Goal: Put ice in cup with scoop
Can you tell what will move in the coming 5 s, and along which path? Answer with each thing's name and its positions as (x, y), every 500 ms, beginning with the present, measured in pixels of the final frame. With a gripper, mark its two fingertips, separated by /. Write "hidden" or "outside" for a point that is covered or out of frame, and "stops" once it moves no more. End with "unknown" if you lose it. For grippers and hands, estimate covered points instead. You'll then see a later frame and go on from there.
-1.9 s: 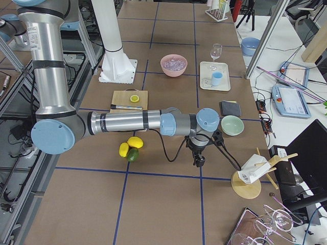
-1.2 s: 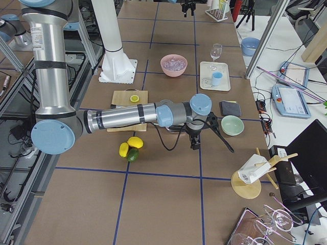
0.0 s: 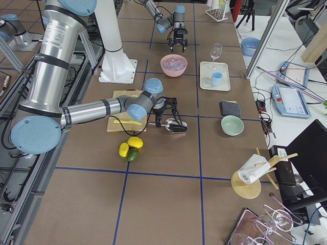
metal scoop: (173, 125) (173, 125) (173, 124) (175, 113) (178, 102) (178, 87) (178, 76) (177, 67) (176, 65) (174, 65) (173, 64)
robot's right gripper: (161, 113)/(160, 126) (157, 116)/(156, 128) (155, 121)/(154, 130) (154, 123)/(154, 125) (159, 110)/(160, 112) (163, 96)/(165, 98) (167, 83)/(169, 85) (168, 74)/(171, 75) (165, 71)/(168, 71) (165, 67)/(168, 68) (165, 67)/(168, 67)

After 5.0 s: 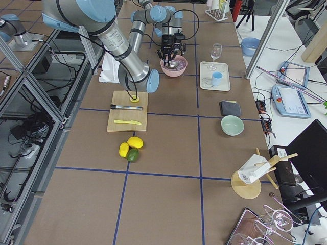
robot's right gripper: (165, 67)/(168, 67) (163, 68)/(166, 68) (164, 67)/(167, 67) (166, 67)/(169, 67) (165, 66)/(168, 67) (164, 67)/(167, 67) (165, 69)/(168, 69) (167, 73)/(170, 74) (167, 76)/(170, 77) stops

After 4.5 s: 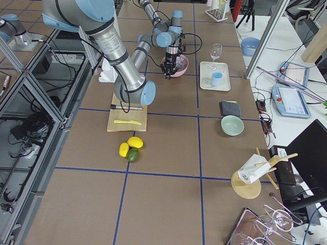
metal scoop: (177, 64) (179, 64) (182, 63) (184, 62) (202, 65) (208, 69) (212, 72) (213, 73) (211, 74) (209, 76) (207, 78)
robot's right gripper: (166, 79)/(169, 79) (167, 77)/(170, 78) (168, 77)/(171, 78) (174, 76)/(177, 77) (189, 78)/(192, 79) (199, 80)/(202, 81) (203, 80)/(206, 81) (202, 79)/(205, 80) (203, 78)/(206, 79) (204, 79)/(207, 79) (194, 84)/(197, 85)

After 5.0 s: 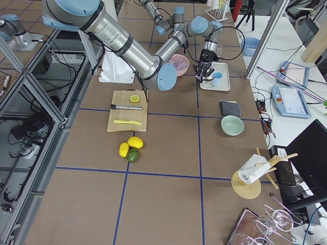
metal scoop: (208, 77) (199, 88) (191, 99) (184, 108) (180, 113) (181, 117) stops
robot's left gripper: (185, 54)/(175, 54) (190, 48)/(180, 49) (198, 38)/(190, 41) (197, 24)/(190, 28) (196, 22)/(190, 26) (196, 22)/(190, 26) (196, 21)/(190, 25) (196, 12)/(192, 17) (191, 2)/(189, 6) (187, 3)/(185, 6) (186, 0)/(185, 4)
robot's right gripper: (195, 83)/(198, 84) (180, 90)/(181, 92) (171, 103)/(171, 105) (161, 111)/(161, 113) (158, 116)/(158, 118) (160, 118)/(160, 120) (162, 113)/(161, 120) (177, 110)/(174, 120) (191, 119)/(189, 131) (193, 129)/(193, 144) (193, 132)/(195, 148)

